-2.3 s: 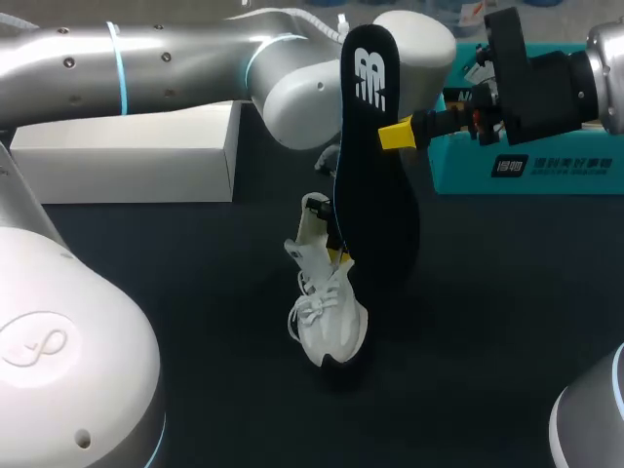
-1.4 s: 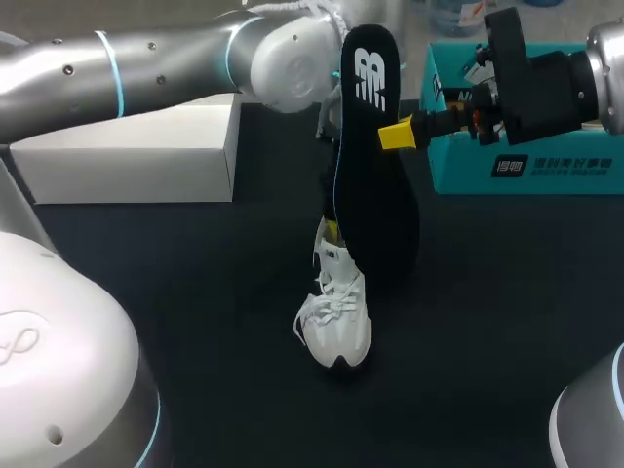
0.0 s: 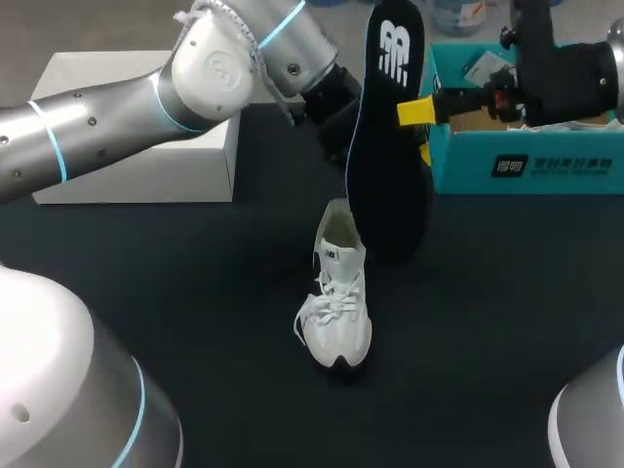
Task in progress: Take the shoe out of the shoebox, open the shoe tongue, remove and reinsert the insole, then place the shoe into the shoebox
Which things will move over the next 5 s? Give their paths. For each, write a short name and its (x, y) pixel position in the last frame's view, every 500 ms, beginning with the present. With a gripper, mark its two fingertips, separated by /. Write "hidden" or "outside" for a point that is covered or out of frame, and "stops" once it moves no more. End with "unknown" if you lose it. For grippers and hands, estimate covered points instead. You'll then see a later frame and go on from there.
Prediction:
black and blue insole: (391, 135) (440, 137) (471, 156) (460, 160) (454, 162) (441, 158) (426, 156) (424, 159) (417, 159) (408, 157) (405, 156)
robot's left gripper: (427, 164)/(383, 194) (411, 154)/(377, 191) (390, 138)/(367, 179) (383, 131)/(368, 173) (389, 135)/(377, 176) (401, 140)/(392, 179) (414, 151)/(405, 180) (414, 167)/(413, 169) (410, 163)/(409, 165) (398, 158)/(397, 161) (397, 158)/(396, 161)
robot's right gripper: (400, 115)/(400, 115) (455, 112)/(454, 112) (482, 124)/(482, 125) (464, 132)/(464, 132) (466, 131)/(466, 132) (452, 126)/(452, 127) (433, 128)/(434, 129) (430, 133)/(430, 134) (449, 125)/(448, 153) (497, 149)/(491, 190) (514, 145)/(509, 182)

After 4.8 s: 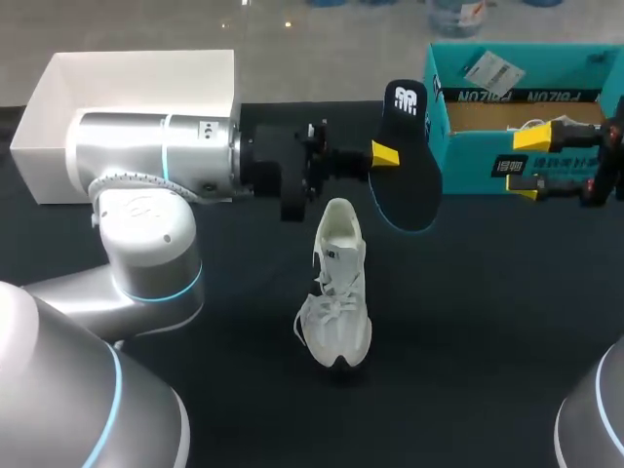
black and blue insole: (406, 158) (405, 153) (404, 155) (401, 161) (400, 163) (401, 163) (400, 166) (399, 169) (403, 174) (410, 180) (415, 185)
robot's left gripper: (397, 160)/(397, 163) (396, 154)/(395, 157) (396, 151)/(395, 155) (390, 161)/(389, 166) (393, 160)/(393, 165) (393, 156)/(393, 160) (391, 149)/(392, 151) (390, 149)/(391, 149) (399, 157)/(400, 154) (400, 160)/(400, 157) (406, 162)/(406, 159)
robot's right gripper: (513, 145)/(507, 181) (514, 146)/(509, 183) (515, 146)/(509, 183) (514, 146)/(509, 183) (514, 146)/(509, 183) (514, 146)/(509, 183) (515, 146)/(509, 183) (515, 146)/(509, 183) (515, 146)/(509, 183) (502, 148)/(505, 187) (460, 122)/(491, 165)

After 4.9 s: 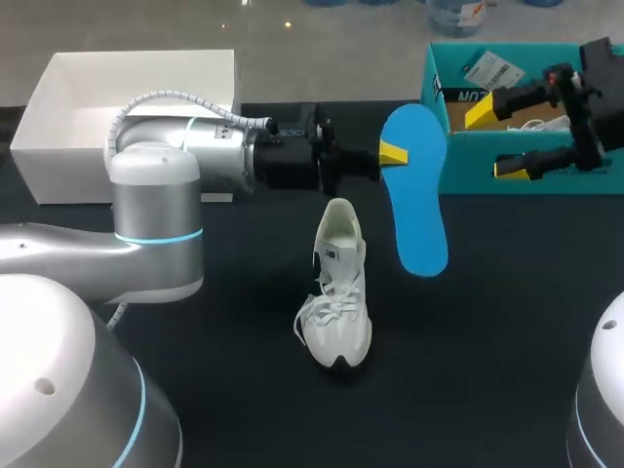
black and blue insole: (415, 185) (415, 186) (415, 187) (414, 188) (410, 185) (407, 184) (401, 186) (395, 183) (390, 183) (388, 183) (385, 180)
robot's left gripper: (406, 162)/(406, 159) (410, 164)/(411, 161) (408, 163)/(409, 159) (405, 163)/(405, 160) (398, 156)/(398, 153) (397, 157)/(398, 154) (393, 160)/(393, 157) (385, 158)/(385, 154) (379, 159)/(380, 156) stops
robot's right gripper: (467, 126)/(493, 169) (444, 121)/(495, 155) (413, 132)/(475, 153) (381, 131)/(448, 145) (380, 145)/(451, 144) (378, 145)/(449, 144) (380, 145)/(450, 145) (391, 133)/(462, 144) (424, 135)/(485, 155) (436, 133)/(478, 162) (450, 130)/(467, 165)

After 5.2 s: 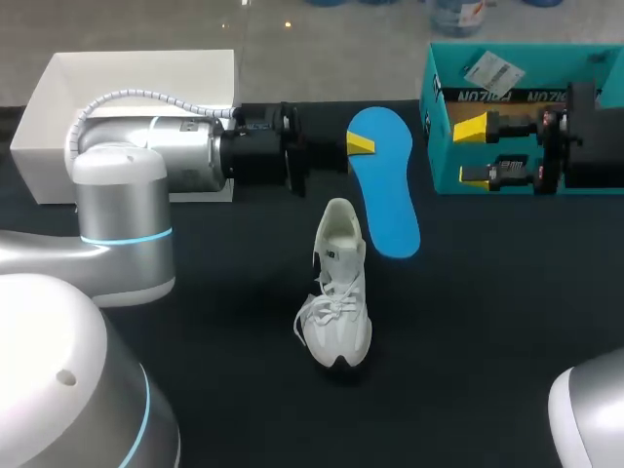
black and blue insole: (384, 178) (381, 177) (381, 177) (381, 175) (382, 170) (382, 156) (383, 148) (384, 146) (385, 146) (385, 158) (387, 159)
robot's left gripper: (374, 153)/(374, 149) (370, 153)/(370, 149) (373, 151)/(373, 148) (373, 147)/(373, 144) (374, 149)/(374, 146) (375, 139)/(374, 138) (375, 144)/(375, 145) (377, 142)/(376, 145) (376, 146)/(376, 151) (376, 159)/(376, 163) (376, 157)/(376, 161)
robot's right gripper: (454, 137)/(460, 173) (458, 144)/(439, 179) (455, 146)/(442, 183) (458, 139)/(449, 178) stops

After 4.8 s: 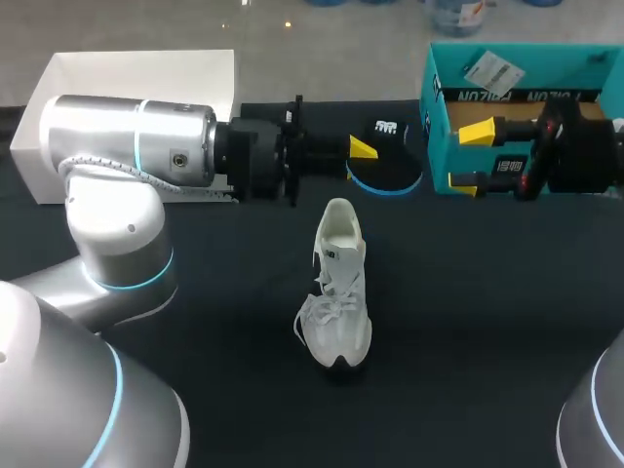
black and blue insole: (385, 158) (390, 161) (403, 160) (408, 153) (411, 151) (410, 154) (414, 153) (421, 139) (403, 107) (390, 86) (381, 73)
robot's left gripper: (376, 156)/(376, 161) (381, 163)/(381, 167) (394, 162)/(393, 165) (400, 155)/(399, 158) (402, 154)/(402, 157) (402, 145)/(400, 165) (358, 118)/(349, 164) (300, 110)/(287, 151) (239, 91)/(227, 126) (212, 86)/(200, 120) (212, 88)/(200, 123)
robot's right gripper: (459, 140)/(449, 178) (459, 140)/(449, 178) (439, 133)/(432, 174) (421, 153)/(419, 172) (417, 156)/(416, 160) (416, 162)/(416, 164) (419, 161)/(419, 163) (430, 150)/(430, 152) (409, 117)/(409, 119) (392, 103)/(393, 104) (386, 94)/(386, 94)

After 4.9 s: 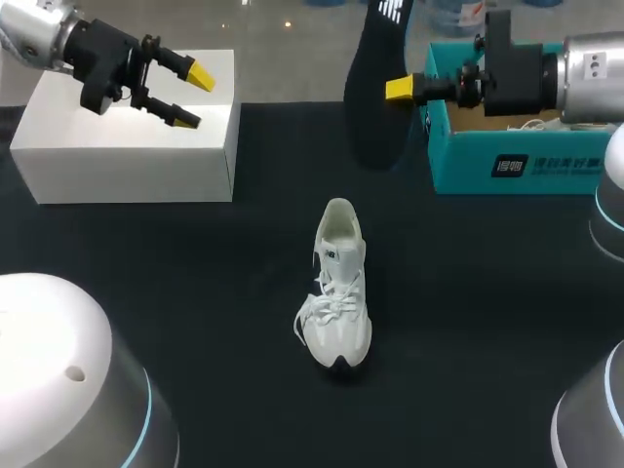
black and blue insole: (380, 72) (383, 76) (370, 80) (345, 108) (334, 124) (325, 142) (316, 167) (315, 170) (313, 166) (320, 159) (335, 155)
robot's right gripper: (386, 92)/(387, 93) (388, 97)/(389, 97) (375, 103)/(375, 103) (342, 137)/(342, 137) (341, 141)/(341, 141) (329, 163)/(329, 162) (321, 185)/(321, 185) (325, 174)/(325, 174) (319, 176)/(319, 176) (323, 190)/(324, 190) (341, 171)/(341, 171)

